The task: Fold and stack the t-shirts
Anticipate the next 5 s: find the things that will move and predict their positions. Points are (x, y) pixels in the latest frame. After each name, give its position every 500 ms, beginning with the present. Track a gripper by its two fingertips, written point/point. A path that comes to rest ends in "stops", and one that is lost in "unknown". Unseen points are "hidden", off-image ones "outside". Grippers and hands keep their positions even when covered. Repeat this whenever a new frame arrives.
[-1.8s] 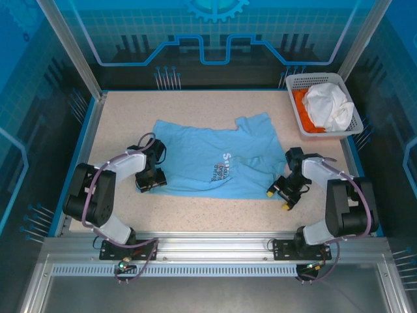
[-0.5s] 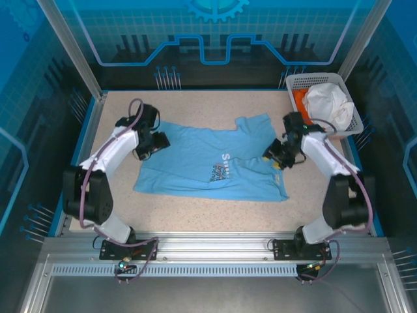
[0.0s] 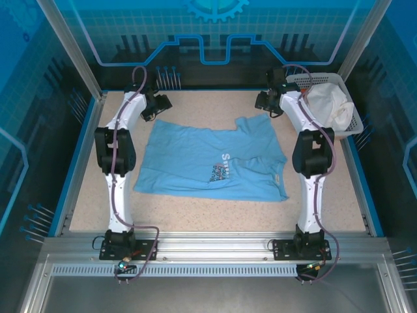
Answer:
light blue t-shirt: (214, 160) (214, 160) (214, 160) (214, 160) (214, 161) (214, 161) (214, 162) (213, 163) (213, 165) (212, 170) (212, 171)
robot's left gripper: (152, 117)/(166, 109) (153, 124)/(165, 117) (154, 124)/(162, 120) (155, 123)/(159, 121) (157, 123)/(158, 122) (159, 124)/(159, 124) (157, 121)/(157, 121) (149, 133)/(149, 133) (144, 137)/(144, 137) (146, 144)/(146, 144) (137, 156)/(146, 150)
robot's right gripper: (260, 106)/(271, 109) (262, 111)/(271, 113) (263, 110)/(271, 113) (263, 112)/(270, 114) (262, 113)/(265, 114) (263, 114)/(263, 114) (265, 107)/(265, 107) (264, 124)/(264, 124) (269, 134)/(270, 134) (272, 149)/(272, 149) (281, 166)/(286, 168)

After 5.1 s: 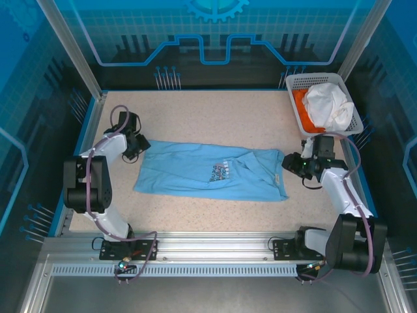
light blue t-shirt: (212, 171) (212, 171) (210, 170) (207, 166) stops
robot's left gripper: (135, 153)/(145, 147) (164, 140)/(169, 138) (153, 146)/(158, 143) (149, 138)/(160, 131) (200, 147)/(210, 143) (204, 154)/(213, 150) (203, 154)/(213, 149) (203, 153)/(214, 149) (212, 145)/(221, 142) (236, 159)/(244, 158) (228, 163)/(239, 162)
robot's right gripper: (284, 163)/(289, 166) (267, 149)/(267, 149) (269, 150)/(270, 150) (259, 134)/(266, 138) (240, 142)/(250, 145) (238, 146)/(242, 147) (238, 153)/(239, 153) (225, 171)/(233, 172) (253, 147)/(258, 150) (257, 145)/(260, 147) (258, 141)/(262, 143)

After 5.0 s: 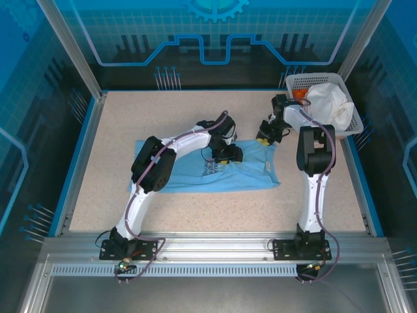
light blue t-shirt: (204, 166) (207, 159) (210, 160) (212, 161) (215, 162) (211, 160) (207, 158) (202, 154) (204, 154) (208, 156) (212, 160)
robot's left gripper: (228, 163)/(239, 162) (180, 143)/(192, 138) (160, 163)/(172, 158) (170, 186)/(182, 181) (189, 188)/(202, 183) (186, 193)/(201, 188) (163, 182)/(185, 177) (159, 192)/(179, 185) (174, 198)/(192, 190) (194, 213)/(213, 206) (183, 191)/(204, 186)
robot's right gripper: (258, 141)/(262, 143) (255, 130)/(259, 132) (246, 115)/(251, 120) (228, 103)/(234, 111) (236, 98)/(246, 106) (240, 124)/(251, 130) (232, 131)/(244, 136) (211, 111)/(221, 118) (221, 107)/(233, 115) (229, 146)/(243, 151) (233, 176)/(245, 179)

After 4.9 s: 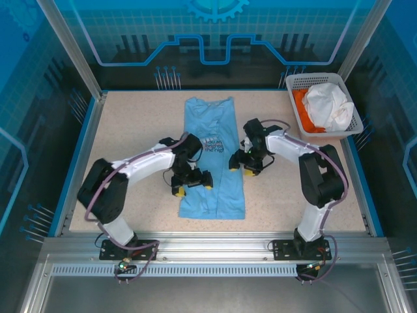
light blue t-shirt: (212, 160) (212, 160) (212, 160) (212, 160) (213, 162) (213, 161) (212, 150) (212, 142) stops
robot's left gripper: (186, 195)/(208, 190) (171, 217)/(184, 212) (177, 217)/(187, 212) (178, 217)/(185, 214) (181, 215)/(181, 215) (182, 214)/(182, 213) (186, 181)/(186, 181) (183, 152)/(184, 152) (184, 142)/(186, 140) (179, 141)/(184, 137) (198, 175)/(203, 172)
robot's right gripper: (232, 170)/(244, 174) (241, 206)/(251, 209) (239, 214)/(247, 216) (242, 217)/(244, 218) (243, 217)/(243, 217) (244, 217)/(244, 217) (241, 182)/(241, 182) (240, 154)/(240, 154) (237, 141)/(238, 142) (240, 144)/(246, 149) (229, 174)/(232, 175)

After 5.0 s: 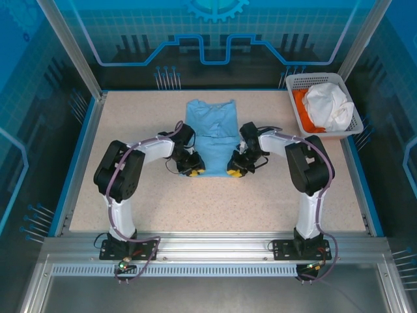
light blue t-shirt: (212, 140) (216, 151) (219, 162) (220, 164) (220, 164) (220, 164) (220, 164) (218, 171) (218, 163) (217, 155) (215, 148)
robot's left gripper: (198, 175)/(203, 173) (187, 193)/(193, 190) (171, 199)/(182, 194) (180, 205)/(190, 196) (186, 208)/(194, 199) (191, 207)/(195, 202) (192, 202)/(192, 202) (186, 209)/(186, 209) (189, 196)/(189, 196) (190, 153)/(190, 153) (183, 134)/(187, 123)
robot's right gripper: (229, 174)/(232, 175) (233, 188)/(236, 190) (241, 190)/(250, 195) (253, 187)/(263, 194) (249, 196)/(259, 202) (251, 198)/(254, 200) (253, 200)/(253, 200) (251, 208)/(251, 208) (250, 191)/(250, 191) (243, 147)/(243, 147) (239, 127)/(243, 132)

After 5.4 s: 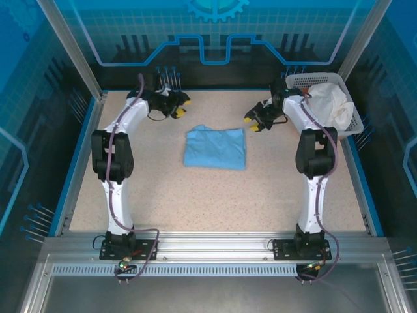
light blue t-shirt: (215, 148) (215, 150) (218, 162) (219, 168) (221, 166) (223, 162) (225, 162) (213, 155) (176, 138) (152, 126) (148, 125)
robot's left gripper: (185, 112)/(190, 103) (210, 163)/(215, 161) (199, 183)/(204, 182) (191, 161)/(197, 158) (200, 152)/(204, 150) (192, 141)/(203, 136) (194, 155)/(206, 150) (202, 152)/(204, 152) (156, 136)/(157, 136) (124, 118)/(126, 117) (112, 123)/(118, 118)
robot's right gripper: (244, 123)/(249, 128) (226, 161)/(229, 163) (230, 179)/(232, 180) (235, 170)/(240, 173) (237, 149)/(240, 152) (241, 142)/(246, 148) (249, 126)/(256, 135) (251, 138)/(259, 146) (255, 147)/(263, 155) (257, 151)/(267, 160) (254, 149)/(263, 158)

